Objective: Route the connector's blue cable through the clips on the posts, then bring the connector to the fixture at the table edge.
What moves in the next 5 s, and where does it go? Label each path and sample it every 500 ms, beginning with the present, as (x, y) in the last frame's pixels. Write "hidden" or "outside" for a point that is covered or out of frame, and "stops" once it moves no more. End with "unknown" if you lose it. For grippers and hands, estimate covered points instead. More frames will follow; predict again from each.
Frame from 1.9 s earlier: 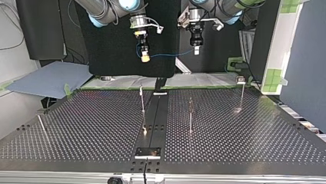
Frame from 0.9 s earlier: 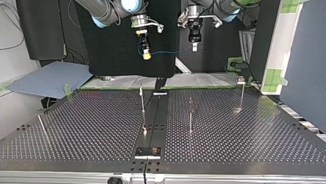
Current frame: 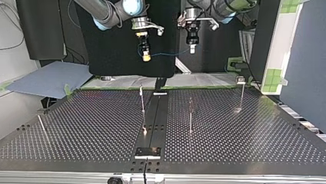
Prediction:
blue cable with connector: (168, 54) (169, 65) (169, 74) (171, 82) (172, 89) (172, 95) (174, 96) (175, 97) (175, 98) (175, 99) (173, 100)
robot's left gripper: (192, 52) (194, 61) (198, 72) (203, 85) (203, 89) (204, 97) (208, 100) (209, 103) (210, 107) (212, 111) (210, 114)
robot's right gripper: (147, 57) (148, 71) (143, 79) (140, 84) (138, 93) (138, 96) (139, 96) (139, 97) (138, 98) (134, 99) (131, 101)

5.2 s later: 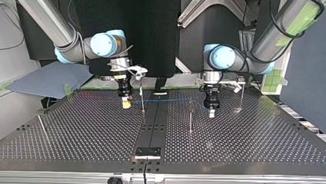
blue cable with connector: (172, 100) (170, 106) (170, 106) (169, 105) (167, 104) stops
robot's left gripper: (212, 116) (214, 118) (215, 115) (214, 115) (204, 110) (204, 105) (199, 99) (197, 96) (196, 96) (194, 95) (192, 93)
robot's right gripper: (128, 103) (122, 107) (121, 107) (121, 107) (122, 106) stops

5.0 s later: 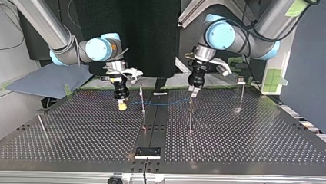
robot's left gripper: (192, 93) (182, 94) (175, 90) (177, 95) (176, 102) (176, 105) (178, 107) (179, 109) (182, 109) (181, 109) (179, 108)

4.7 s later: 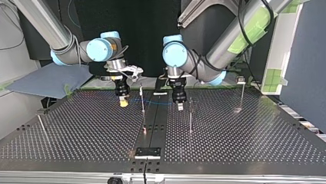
blue cable with connector: (167, 103) (167, 103) (167, 104) (167, 104) (167, 104) (165, 101) (163, 96) (162, 92) (161, 88) (161, 86) (160, 83)
robot's left gripper: (181, 109) (179, 108) (178, 110) (180, 111) (179, 110) (173, 103) (168, 97) (167, 92) (166, 89) (166, 85) (164, 83)
robot's right gripper: (125, 101) (125, 101) (125, 101) (126, 101) (126, 101) (126, 99) (125, 95) (122, 88) (120, 85) (118, 84) (117, 79)

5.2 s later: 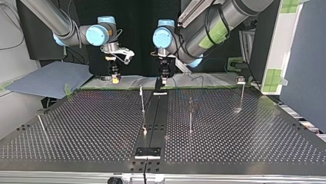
blue cable with connector: (159, 82) (159, 82) (158, 82) (157, 82) (157, 83) (157, 83) (156, 83) (156, 83) (155, 85) (155, 86) (155, 88)
robot's left gripper: (164, 82) (164, 82) (164, 83) (163, 84) (163, 85) (162, 85) (161, 84) (161, 85) (160, 86) (159, 89) (159, 90)
robot's right gripper: (116, 79) (113, 79) (113, 79) (114, 80) (114, 80) (112, 80) (112, 79) (106, 81) (105, 83) (103, 85) (102, 86)

